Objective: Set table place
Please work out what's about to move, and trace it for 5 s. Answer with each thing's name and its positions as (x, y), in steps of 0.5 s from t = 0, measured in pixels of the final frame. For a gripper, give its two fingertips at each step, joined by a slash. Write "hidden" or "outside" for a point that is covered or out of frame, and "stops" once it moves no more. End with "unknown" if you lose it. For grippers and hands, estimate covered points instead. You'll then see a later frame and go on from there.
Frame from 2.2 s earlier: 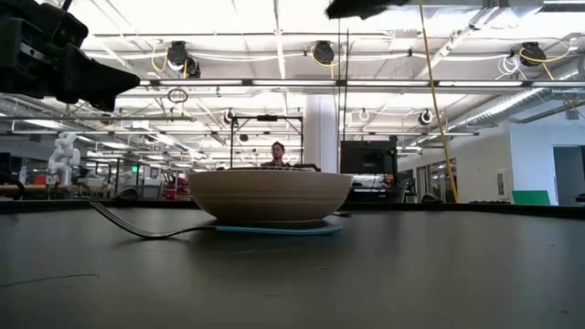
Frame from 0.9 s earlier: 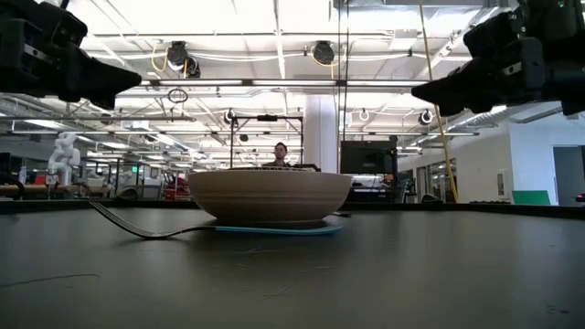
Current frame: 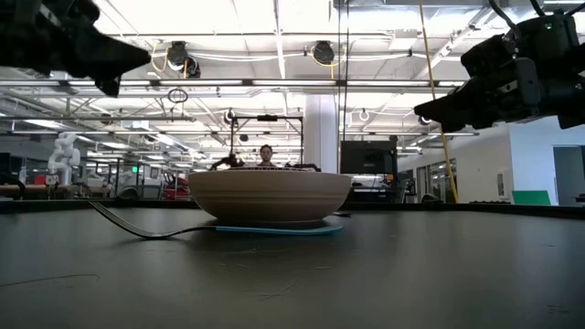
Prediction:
left gripper: (151, 56)/(149, 60) (186, 15)/(192, 28) (202, 87)/(200, 86) (196, 127)/(198, 102) (202, 158)/(203, 116) (213, 145)/(208, 109) (215, 183)/(216, 143) (227, 181)/(227, 146) (223, 185)/(225, 157) (197, 210)/(210, 201) (196, 220)/(208, 216)
right gripper: (413, 108)/(416, 113) (415, 108)/(418, 113) (417, 112)/(419, 117) (417, 112)/(420, 118) (417, 112)/(420, 118) (417, 112)/(420, 118) (419, 107)/(422, 112) (431, 83)/(432, 89) (438, 80)/(440, 85) stops

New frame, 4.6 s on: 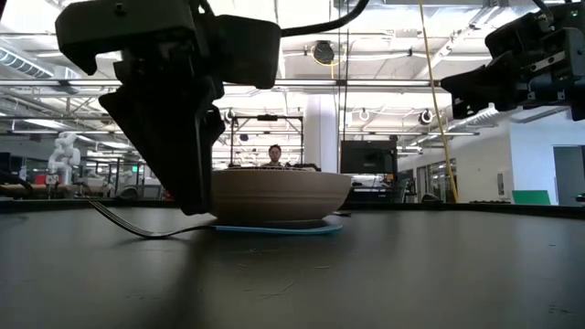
fork with teal handle: (218, 228) (220, 228) (223, 228) (226, 228) (225, 163) (185, 135) (155, 141) (145, 114) (141, 78) (160, 87) (178, 116)
left gripper: (192, 215)/(207, 210) (197, 221)/(208, 217) (202, 228)/(210, 224) (207, 234)/(211, 230) (205, 170)/(210, 166) (157, 138)/(163, 136) (125, 141)/(132, 139) (121, 116)/(127, 115) (125, 86)/(131, 84) (149, 95)/(154, 92) (168, 122)/(173, 120)

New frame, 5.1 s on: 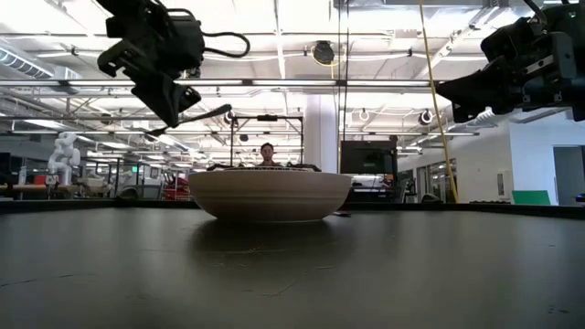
fork with teal handle: (181, 122) (163, 114) (162, 135) (161, 155) (162, 175) (164, 191) (159, 203) (159, 209) (162, 214) stops
left gripper: (172, 127)/(176, 125) (154, 123)/(159, 122) (155, 141)/(161, 140) (157, 158)/(162, 158) (160, 175)/(165, 175) (168, 187)/(173, 187) (163, 200)/(169, 200) (164, 208)/(169, 208) (166, 214)/(172, 214) (168, 214)/(176, 214) (170, 209)/(181, 209)

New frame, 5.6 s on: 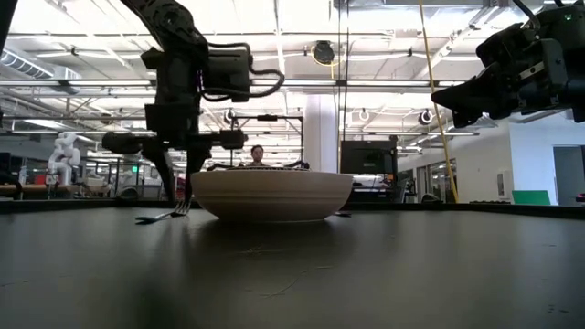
left gripper: (172, 203)/(187, 203) (164, 146)/(181, 147) (156, 89)/(174, 92) (155, 48)/(171, 53) (162, 31)/(174, 39) (170, 14)/(176, 26) (176, 21)/(180, 33) (174, 24)/(178, 34) (161, 22)/(165, 31) (140, 26)/(145, 35) (137, 36)/(141, 43)
right gripper: (431, 94)/(432, 100) (431, 93)/(432, 99) (431, 93)/(432, 98) (431, 93)/(432, 98) (431, 93)/(432, 99) (431, 94)/(432, 99) (431, 95)/(433, 100) (431, 96)/(433, 102) (431, 97)/(433, 103) (431, 98)/(433, 103) (413, 103)/(415, 108)

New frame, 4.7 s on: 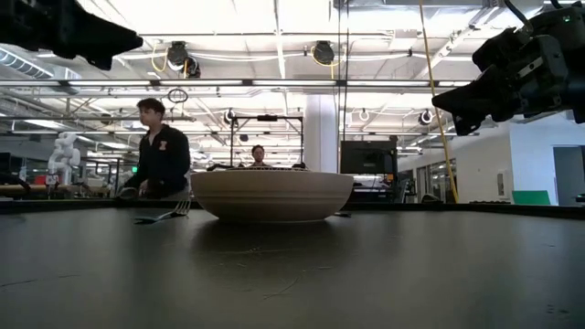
left gripper: (138, 36)/(143, 43) (137, 36)/(140, 43) (136, 36)/(139, 44) (135, 36)/(138, 45) (134, 35)/(139, 43) (132, 41)/(138, 49) (131, 48)/(136, 55) (131, 53)/(135, 60) (129, 62)/(134, 68) stops
right gripper: (431, 98)/(433, 103) (404, 106)/(407, 110) (380, 112)/(383, 116) (357, 117)/(360, 120) (343, 155)/(346, 157) (327, 173)/(335, 177) (326, 179)/(337, 184) (331, 185)/(343, 190) (315, 178)/(328, 183) (311, 176)/(327, 184) (314, 192)/(330, 199)

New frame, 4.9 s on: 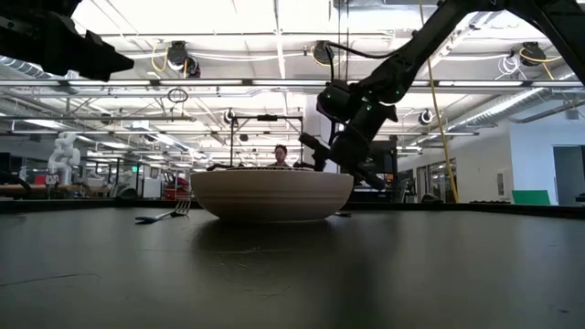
metal spoon: (313, 212) (313, 212) (313, 212) (315, 212) (312, 211) hidden (345, 208) (361, 210) (386, 213) (395, 214) (397, 215)
right gripper: (314, 191)/(330, 198) (317, 196)/(333, 203) (315, 201)/(333, 208) (320, 207)/(330, 211) (320, 210)/(326, 212) (320, 206)/(325, 208) (334, 207)/(339, 209) (358, 213)/(362, 213) (381, 219)/(387, 219) (392, 211)/(398, 211) (389, 178)/(396, 180)

